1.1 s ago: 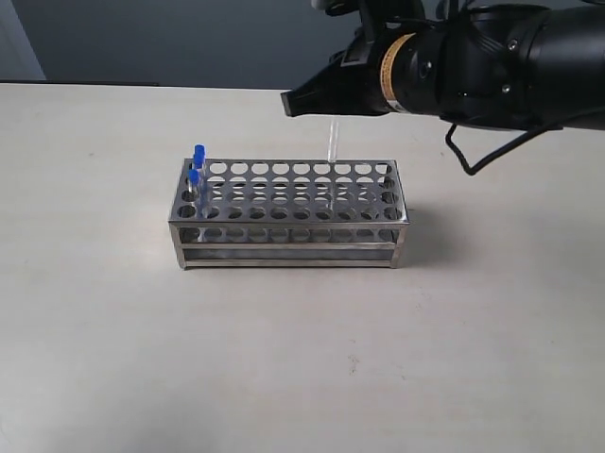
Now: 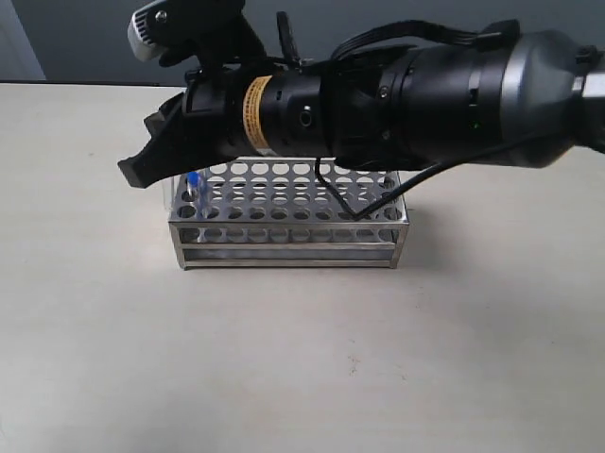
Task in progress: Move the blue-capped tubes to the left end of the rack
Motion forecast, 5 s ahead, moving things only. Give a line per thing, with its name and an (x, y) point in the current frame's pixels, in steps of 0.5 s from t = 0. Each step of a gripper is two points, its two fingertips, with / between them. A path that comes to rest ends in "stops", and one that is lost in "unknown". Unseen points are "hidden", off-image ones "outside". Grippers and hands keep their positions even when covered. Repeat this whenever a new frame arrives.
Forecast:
blue-capped clear test tube: (166, 177) (175, 189) (184, 200) (191, 210) stops
robot's right gripper: (149, 127)/(159, 120) (169, 142)/(179, 135) (175, 161)/(185, 154) (193, 129)/(213, 116) (416, 6)/(417, 5) (455, 209)/(456, 209) (457, 202)/(458, 201) (490, 121)/(491, 121) outside outside outside

